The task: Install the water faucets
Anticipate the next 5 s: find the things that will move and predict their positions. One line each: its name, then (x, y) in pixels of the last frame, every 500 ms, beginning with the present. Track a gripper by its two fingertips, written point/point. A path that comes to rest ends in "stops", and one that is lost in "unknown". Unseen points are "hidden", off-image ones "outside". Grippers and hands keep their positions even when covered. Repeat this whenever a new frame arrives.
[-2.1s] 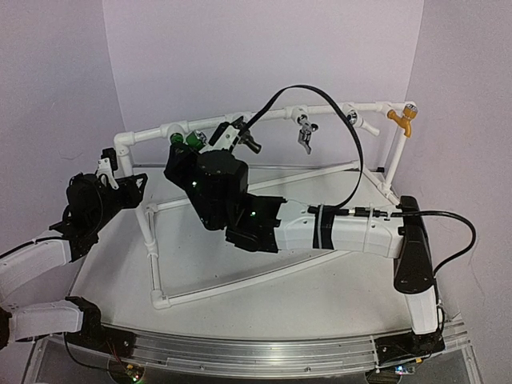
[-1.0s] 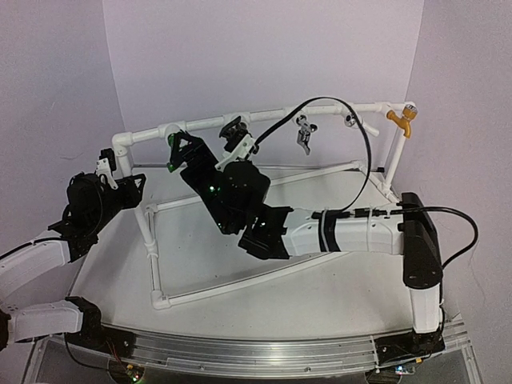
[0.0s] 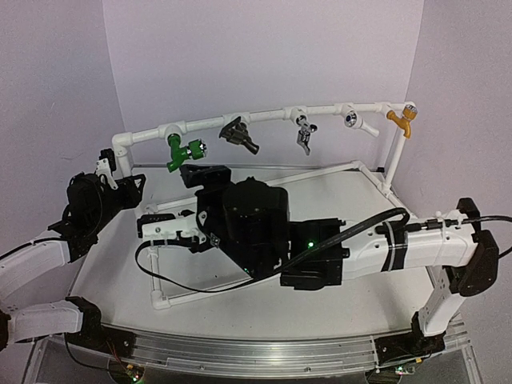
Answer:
green faucet: (185, 150) (185, 150) (185, 150) (184, 150) (182, 152) (175, 155) (170, 157) stops
right gripper: (179, 214)/(181, 167) (176, 187)/(175, 155) (172, 159)/(170, 143) (173, 158)/(170, 142) (171, 155)/(174, 141) (169, 152)/(178, 146) (167, 149)/(184, 150) (173, 149)/(200, 150) (175, 151)/(208, 151) (168, 162)/(183, 154) (162, 165)/(162, 151)

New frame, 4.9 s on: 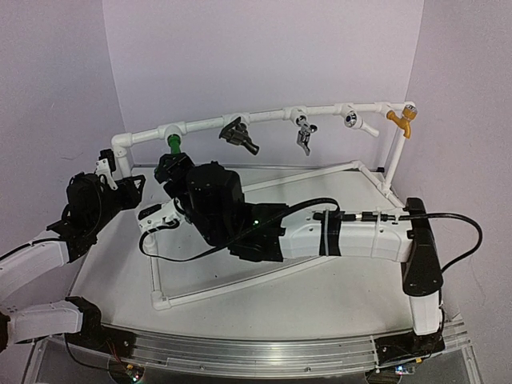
green faucet: (169, 158) (169, 157) (168, 155) (170, 150) (172, 146) (172, 146) (169, 150) (169, 150) (168, 150) (167, 150) (172, 147)
right gripper: (162, 170)/(162, 156) (167, 156)/(167, 142) (166, 158)/(176, 143) (164, 155)/(180, 147) (154, 174)/(191, 156) (143, 181)/(185, 143) (149, 169)/(168, 152) (148, 160)/(160, 143) (144, 169)/(171, 126) (151, 167)/(160, 131) (157, 156)/(171, 139)

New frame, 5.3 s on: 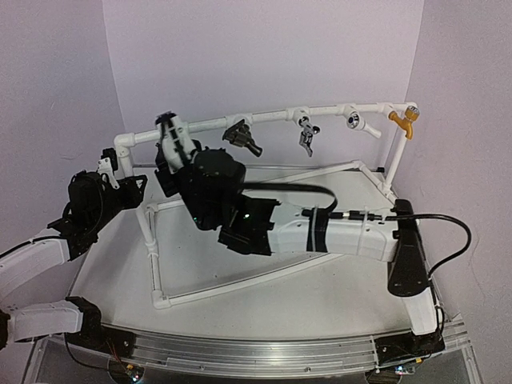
green faucet: (176, 146) (180, 147) (181, 147) (181, 147) (181, 147) (181, 148) (181, 154) (179, 156) stops
right gripper: (160, 149)/(181, 143) (171, 144)/(193, 142) (178, 198)/(184, 155) (174, 197)/(171, 159) (169, 157)/(166, 140) (173, 151)/(171, 133) (171, 158)/(180, 141) (167, 162)/(195, 143) (165, 170)/(207, 145) (168, 185)/(180, 146) (177, 154)/(172, 140)

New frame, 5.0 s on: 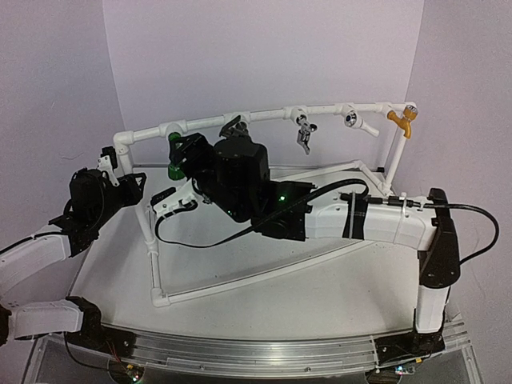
green faucet: (176, 158) (174, 158) (166, 155) (168, 148) (171, 145) (169, 147) (169, 149) (173, 148) (182, 146) (180, 144) (177, 142)
right gripper: (178, 154)/(173, 140) (172, 154)/(167, 142) (174, 157)/(173, 142) (172, 155)/(180, 146) (165, 165)/(189, 148) (156, 175)/(181, 142) (149, 167)/(156, 141) (153, 156)/(170, 141) (166, 134)/(188, 133) (182, 147)/(207, 125) (196, 162)/(218, 123)

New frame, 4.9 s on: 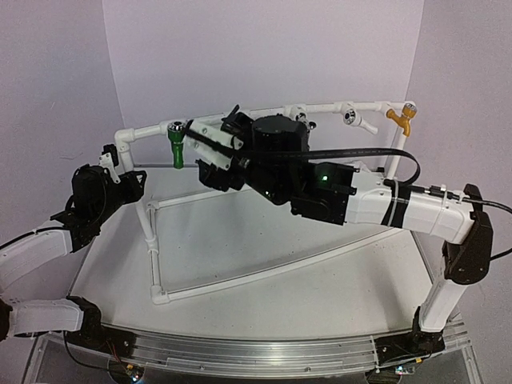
green faucet: (177, 142) (177, 142) (177, 142) (180, 145) (184, 149) (181, 151) (179, 154) (179, 155) (179, 155) (175, 155) (171, 154)
right gripper: (196, 161)/(222, 118) (193, 170)/(189, 153) (169, 163)/(165, 146) (167, 151)/(162, 134) (170, 157)/(171, 141) (170, 156)/(185, 142) (170, 154)/(199, 142) (180, 166)/(200, 128) (171, 169)/(171, 148) (161, 167)/(156, 151) (155, 170)/(149, 155)

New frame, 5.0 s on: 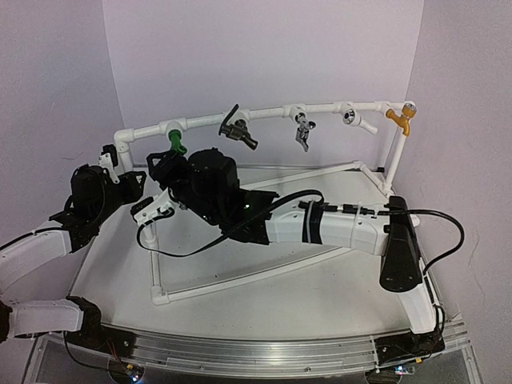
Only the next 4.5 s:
green faucet: (171, 154) (173, 154) (169, 153) (168, 153) (168, 153) (168, 153) (166, 151) (172, 146) (179, 143) (178, 141)
right gripper: (155, 170)/(149, 155) (150, 162)/(150, 137) (176, 132)/(204, 122) (190, 115)/(213, 116) (166, 151)/(174, 143) (153, 171)/(151, 155) (160, 158)/(162, 139) (161, 156)/(179, 140) (171, 142)/(195, 139) (175, 145)/(216, 130)

